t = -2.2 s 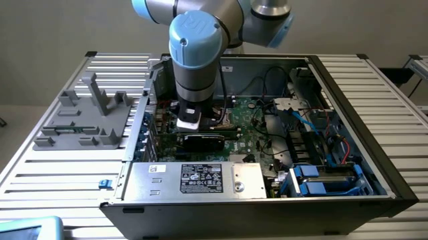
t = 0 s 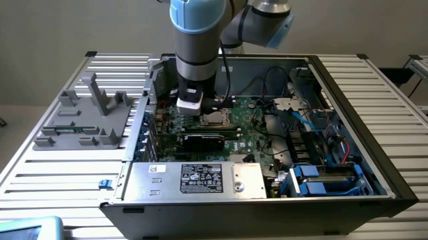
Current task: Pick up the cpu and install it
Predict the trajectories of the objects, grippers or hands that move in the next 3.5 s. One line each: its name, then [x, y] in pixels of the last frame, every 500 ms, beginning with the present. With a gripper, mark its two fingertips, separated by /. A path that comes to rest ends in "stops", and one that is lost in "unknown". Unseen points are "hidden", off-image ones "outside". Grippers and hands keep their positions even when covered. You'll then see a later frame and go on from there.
gripper: [197, 119]/[197, 119] [197, 119]/[198, 119] [199, 115]/[200, 115] [201, 112]/[201, 112] [202, 111]/[202, 111] [204, 110]/[205, 110] [209, 109]/[210, 109] [213, 107]/[214, 107]

